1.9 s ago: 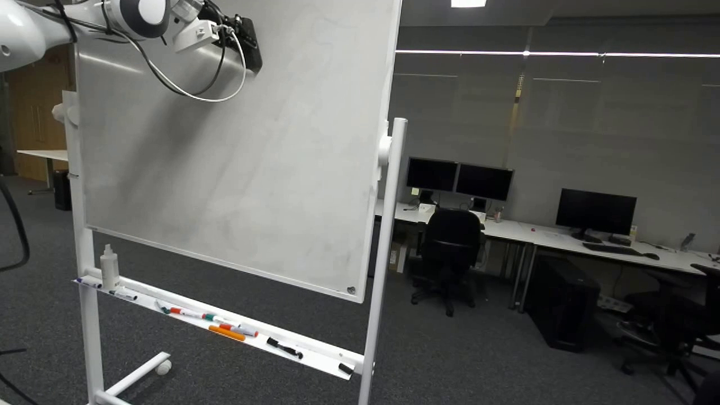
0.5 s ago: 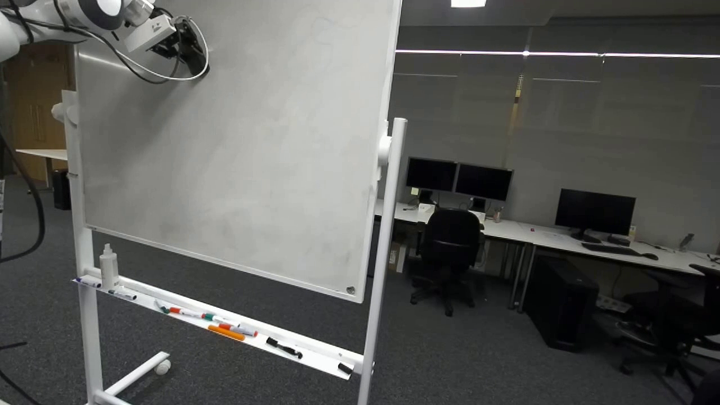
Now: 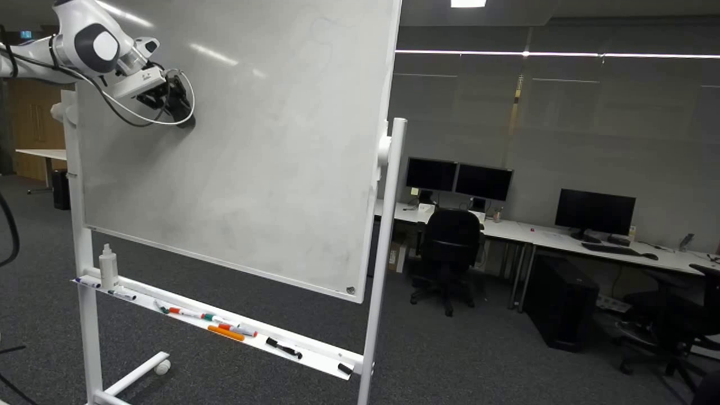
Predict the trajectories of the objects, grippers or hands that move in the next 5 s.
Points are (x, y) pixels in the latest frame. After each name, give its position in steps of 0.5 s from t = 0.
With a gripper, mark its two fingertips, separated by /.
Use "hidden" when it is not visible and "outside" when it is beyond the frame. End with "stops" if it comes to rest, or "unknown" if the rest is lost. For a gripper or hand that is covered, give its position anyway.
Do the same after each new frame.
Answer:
black whiteboard eraser: (182, 104) (164, 129) (145, 154) (128, 180) (118, 219) (108, 258) (106, 276) (122, 281) (142, 291) (155, 300) (168, 309)
gripper: (193, 110)/(180, 117) (179, 163)/(162, 168) (146, 178)/(125, 183) (147, 180)/(125, 184) (149, 219)/(130, 222) (128, 267)/(113, 267) (115, 287)/(108, 280) (124, 289)/(127, 279) (144, 307)/(154, 296) (155, 323)/(166, 311) (159, 322)/(170, 310)

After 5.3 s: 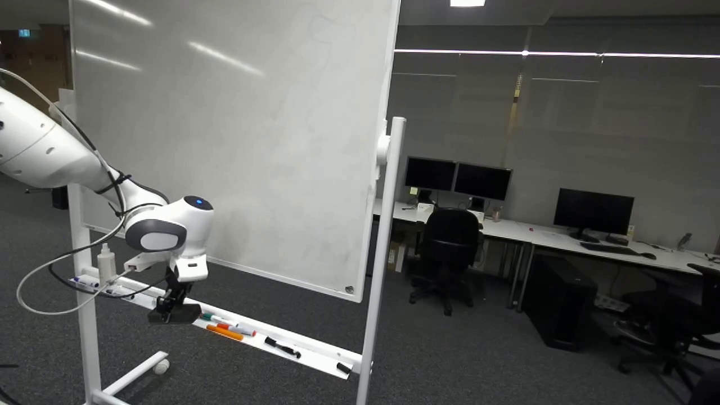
black whiteboard eraser: (174, 314) (186, 318) (197, 320) (198, 309) (196, 309) (198, 312) (202, 314) (209, 317) stops
gripper: (173, 323)/(184, 311) (186, 327)/(196, 315) (197, 331)/(205, 318) (197, 316)/(206, 304) (195, 317)/(204, 305) (196, 320)/(206, 308) (201, 321)/(211, 310) (207, 325)/(217, 313) (209, 327)/(218, 315) (209, 327)/(220, 313) (207, 330)/(222, 309)

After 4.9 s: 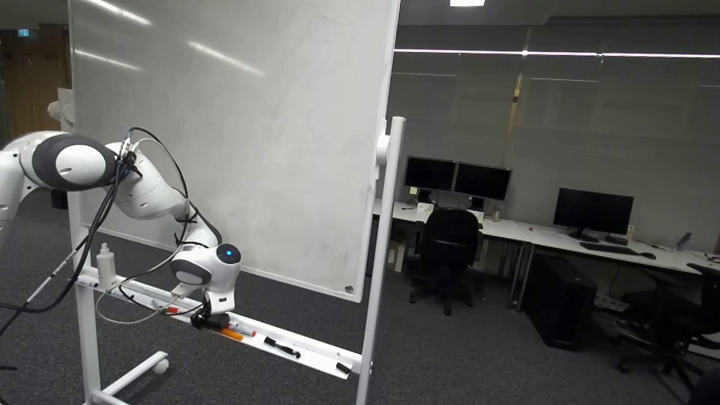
gripper: (206, 330)/(222, 310) (209, 332)/(220, 310) (202, 331)/(208, 308) (199, 326)/(200, 302) (184, 349)/(179, 327) (187, 370)/(170, 356) (197, 348)/(176, 340) (185, 316)/(165, 307) (180, 268)/(160, 264) (166, 222)/(148, 220) (148, 186)/(129, 186)

